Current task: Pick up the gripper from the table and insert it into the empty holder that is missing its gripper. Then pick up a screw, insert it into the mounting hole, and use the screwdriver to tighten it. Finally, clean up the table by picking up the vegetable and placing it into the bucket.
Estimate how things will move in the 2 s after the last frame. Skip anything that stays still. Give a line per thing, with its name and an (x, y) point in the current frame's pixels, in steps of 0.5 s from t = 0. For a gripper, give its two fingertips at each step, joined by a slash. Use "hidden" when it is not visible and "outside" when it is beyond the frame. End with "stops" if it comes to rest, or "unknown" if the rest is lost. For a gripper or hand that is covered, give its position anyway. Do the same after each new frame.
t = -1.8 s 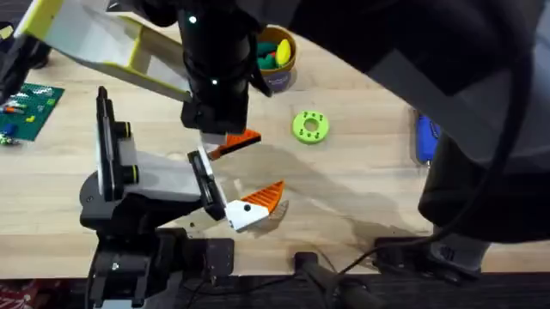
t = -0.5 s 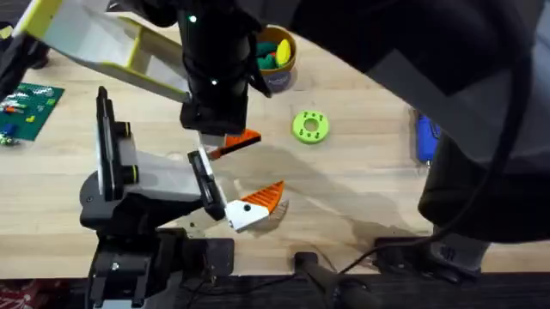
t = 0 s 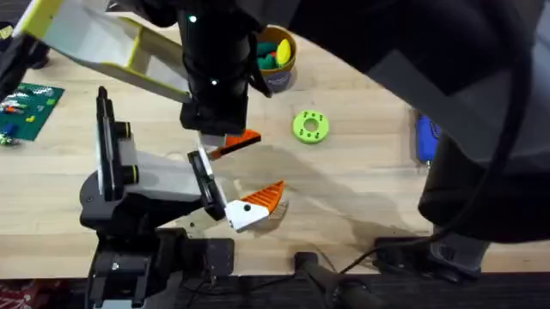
right gripper: (217, 136)/(219, 119) (217, 140)/(218, 123) (217, 140)/(218, 123) (217, 140)/(218, 123) (218, 154)/(220, 113)

